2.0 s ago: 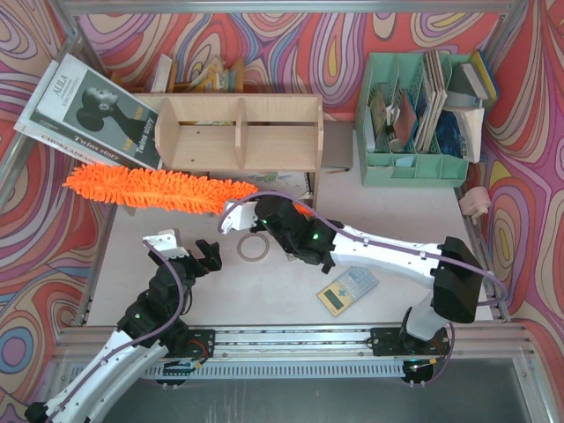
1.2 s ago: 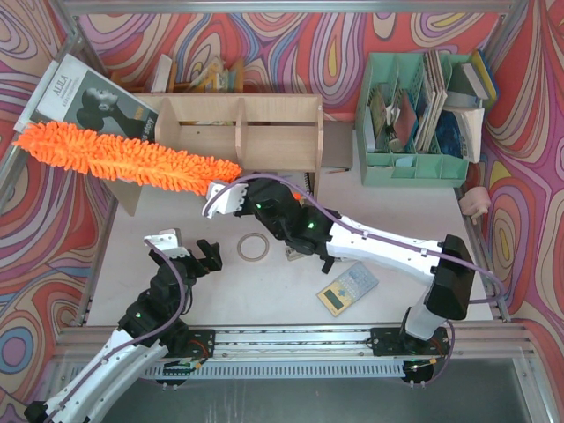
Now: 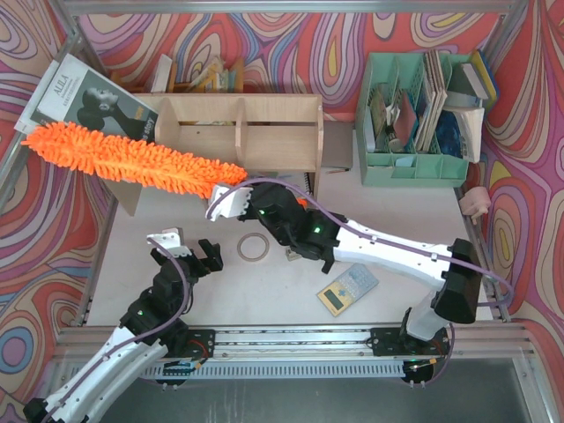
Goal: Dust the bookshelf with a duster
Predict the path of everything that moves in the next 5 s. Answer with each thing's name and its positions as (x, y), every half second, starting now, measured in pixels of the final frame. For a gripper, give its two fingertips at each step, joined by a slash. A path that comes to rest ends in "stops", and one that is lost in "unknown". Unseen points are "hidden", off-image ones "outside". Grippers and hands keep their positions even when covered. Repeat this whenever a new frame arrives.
orange fluffy duster: (156, 167) (171, 179) (196, 191) (196, 193) (160, 185) (179, 195) (169, 188) (144, 180) (179, 194) (178, 189) (169, 182)
robot's right gripper: (256, 185)/(259, 177) (262, 196)/(265, 188) (291, 213)/(293, 205) (287, 211)/(290, 203) (253, 197)/(255, 189) (265, 205)/(267, 197) (267, 206)/(270, 198) (243, 195)/(245, 186) (272, 214)/(274, 206) (274, 212)/(277, 203) (259, 202)/(262, 193)

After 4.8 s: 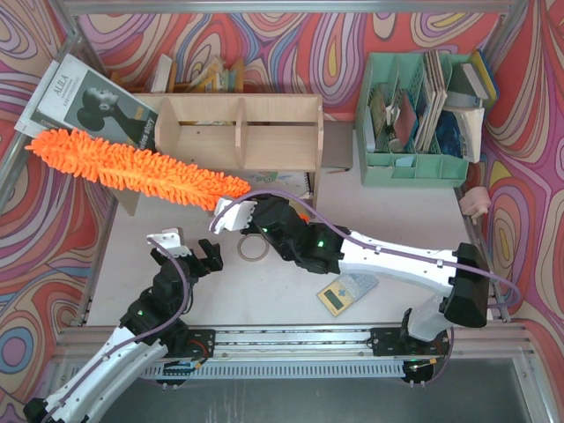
orange fluffy duster: (159, 176) (188, 192) (179, 192) (156, 186) (133, 180) (129, 161) (135, 152) (164, 170) (173, 184) (161, 178) (154, 170)
robot's right gripper: (259, 200)/(262, 191) (276, 213)/(279, 205) (301, 227)/(304, 219) (280, 199)/(284, 190) (244, 174)/(246, 166) (234, 128)/(235, 121) (236, 127)/(237, 121) (256, 150)/(256, 144) (262, 162)/(262, 156) (231, 142)/(233, 137) (239, 145)/(239, 139)

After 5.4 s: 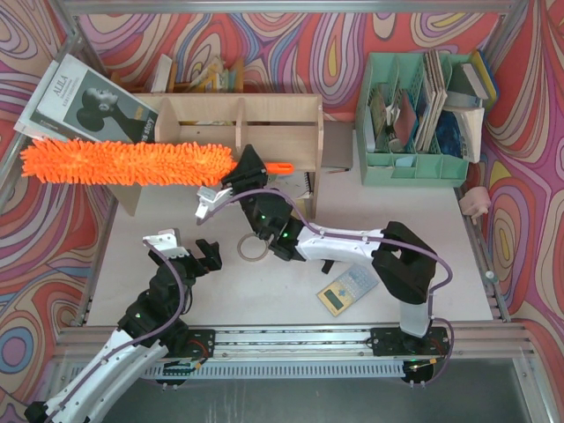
orange fluffy duster: (148, 164) (138, 177) (131, 178) (135, 125) (133, 157) (136, 183) (154, 189) (134, 186) (146, 185) (132, 184) (147, 180)
robot's left gripper: (188, 248)/(216, 243) (188, 248)/(216, 243) (188, 248)/(216, 243) (174, 250)/(202, 240) (166, 254)/(194, 241) stops
robot's right gripper: (247, 149)/(247, 144) (265, 166)/(265, 161) (242, 182)/(246, 175) (214, 210)/(223, 204) (197, 249)/(206, 244) (193, 274)/(202, 268) (208, 273)/(217, 268) (189, 276)/(197, 270) (198, 274)/(207, 268) (189, 274)/(198, 268) (198, 268)/(206, 263)

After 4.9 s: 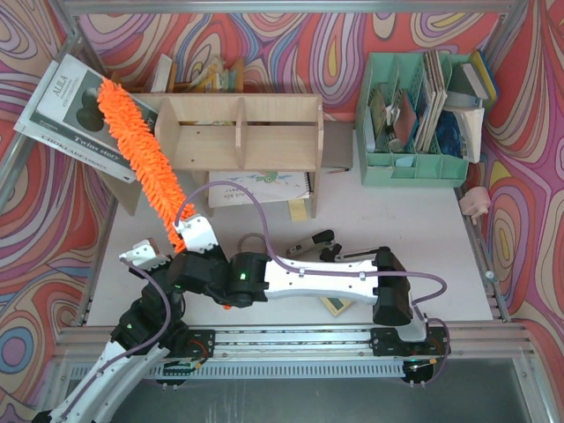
orange fluffy duster: (156, 179) (135, 181) (131, 181) (146, 172) (124, 177) (155, 174) (134, 175) (137, 173) (132, 176) (129, 178) (149, 173)
robot's right gripper: (201, 267)/(209, 262) (192, 273)/(201, 267) (192, 270)/(200, 264) (193, 264)/(202, 259) (184, 268)/(192, 263) (197, 264)/(205, 259) (187, 266)/(195, 261) (189, 264)/(197, 259) (189, 264)/(197, 259) (186, 269)/(194, 263) (195, 261)/(203, 257)

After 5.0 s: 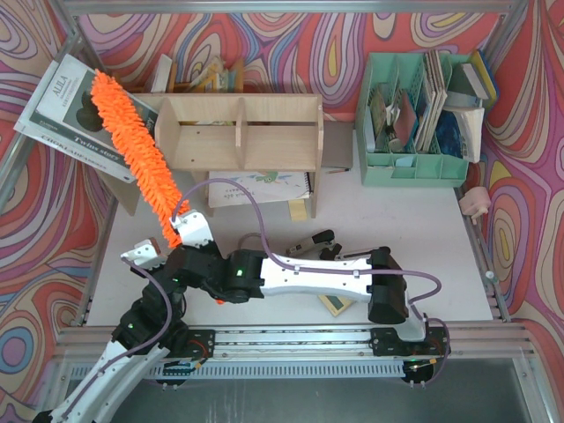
orange fluffy duster: (150, 173) (140, 177) (142, 127) (167, 142) (207, 150) (220, 151) (236, 146) (222, 150) (219, 151) (241, 140) (259, 132)
robot's right gripper: (194, 262)/(202, 257) (197, 266)/(206, 260) (205, 225)/(215, 219) (253, 209)/(261, 202) (278, 214)/(285, 207) (276, 218)/(282, 211) (297, 208)/(304, 201) (282, 211)/(289, 204) (277, 218)/(284, 211) (304, 205)/(312, 199) (303, 205)/(312, 199)

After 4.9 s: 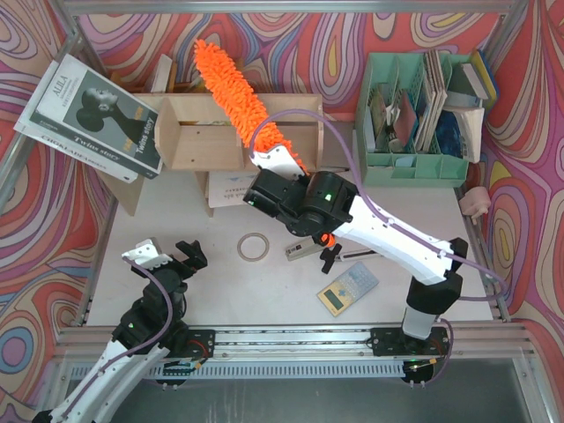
orange fluffy duster: (259, 131) (262, 136) (267, 134) (271, 132) (286, 126) (312, 113) (334, 104) (352, 96) (349, 95) (283, 114) (260, 119)
robot's left gripper: (169, 254)/(196, 242) (169, 254)/(196, 242) (169, 254)/(196, 242) (169, 254)/(196, 242) (169, 254)/(196, 242) (169, 254)/(196, 242) (169, 254)/(196, 242) (169, 254)/(196, 242) (165, 233)/(191, 216) (209, 160)/(235, 144) (248, 138)/(274, 125)
robot's right gripper: (306, 204)/(314, 199) (313, 207)/(321, 202) (331, 195)/(340, 191) (305, 204)/(313, 200) (325, 201)/(334, 197) (348, 189)/(358, 186) (360, 203)/(369, 199) (376, 198)/(385, 195) (367, 178)/(377, 176) (316, 205)/(324, 200) (291, 217)/(297, 211)

